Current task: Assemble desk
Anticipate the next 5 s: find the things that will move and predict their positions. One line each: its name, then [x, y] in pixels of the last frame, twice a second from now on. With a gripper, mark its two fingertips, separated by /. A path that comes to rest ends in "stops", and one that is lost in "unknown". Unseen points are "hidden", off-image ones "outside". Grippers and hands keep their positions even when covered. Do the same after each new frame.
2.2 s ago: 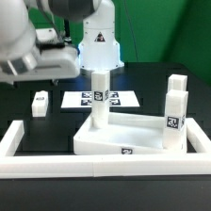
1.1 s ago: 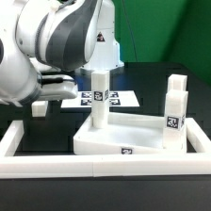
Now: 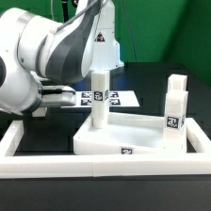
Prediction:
white desk leg: [40, 104] [42, 98] [43, 88] [43, 77] [43, 69] [50, 52] [60, 62] [69, 75] [77, 85] [82, 96] [85, 103]
gripper: [27, 106]/[52, 104] [33, 105]/[45, 105] [33, 104]/[45, 103] [34, 77]/[47, 76] [36, 62]/[51, 60] [35, 39]/[52, 38] [54, 46]/[71, 46] [57, 53]/[74, 54] [81, 66]/[98, 66] [76, 77]/[92, 77] [77, 84]/[93, 85]

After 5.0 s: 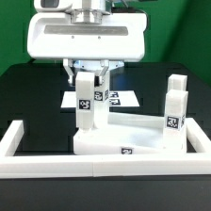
white desk leg: [85, 103] [87, 106] [89, 109] [88, 109] [88, 109] [88, 109] [88, 109] [88, 109] [87, 109] [94, 110] [98, 113]
white desk top with attached legs: [131, 134] [131, 134] [131, 134] [131, 134] [131, 134] [131, 134] [131, 134] [131, 134] [131, 134] [137, 134] [139, 134]
gripper: [77, 84]/[93, 85] [80, 87]/[96, 88] [81, 92]/[97, 93] [77, 92]/[102, 93] [71, 92]/[107, 94] [74, 90]/[110, 91] [73, 90]/[110, 90] [65, 91]/[103, 91] [71, 93]/[97, 93] [80, 92]/[93, 95] [85, 92]/[91, 97]

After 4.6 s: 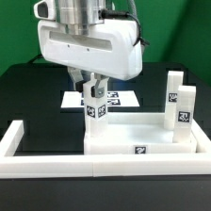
white desk leg: [96, 110] [99, 113] [104, 117] [104, 117] [104, 117] [101, 117] [98, 118] [102, 118] [101, 118] stops
gripper: [82, 92]/[95, 95] [86, 93]/[90, 98] [97, 94]/[94, 98] [90, 90]/[99, 101] [87, 92]/[113, 101] [87, 98]/[117, 103] [97, 99]/[107, 103] [113, 101]/[111, 105] [112, 100]/[112, 109] [105, 99]/[125, 106] [73, 99]/[104, 101]

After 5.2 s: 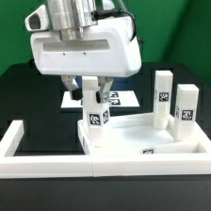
white desk top with attached legs: [137, 135] [137, 135] [139, 136] [139, 136] [139, 136] [139, 136] [140, 137] [142, 139] stops
gripper: [75, 99]/[104, 101] [87, 99]/[94, 103] [94, 99]/[88, 104] [96, 96]/[98, 104] [91, 97]/[112, 103] [88, 97]/[115, 99] [93, 97]/[103, 100] [94, 97]/[90, 102] [94, 96]/[92, 104] [89, 97]/[108, 104] [86, 105]/[120, 107]

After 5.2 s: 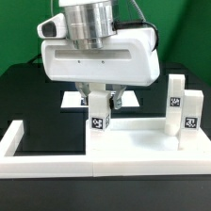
gripper: [90, 105]/[116, 107] [100, 103]/[108, 108] [109, 105]/[105, 112] [104, 103]/[110, 113] [98, 102]/[120, 110] [89, 102]/[121, 105] [95, 101]/[103, 105] [99, 101]/[96, 107] [90, 99]/[103, 109] [88, 104]/[116, 111] [95, 108]/[114, 112]

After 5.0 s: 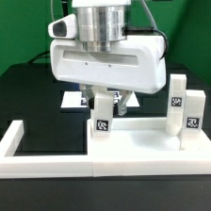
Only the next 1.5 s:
gripper: [95, 108]/[114, 112] [98, 108]/[109, 112] [111, 108]/[110, 114] [115, 109]/[108, 115]

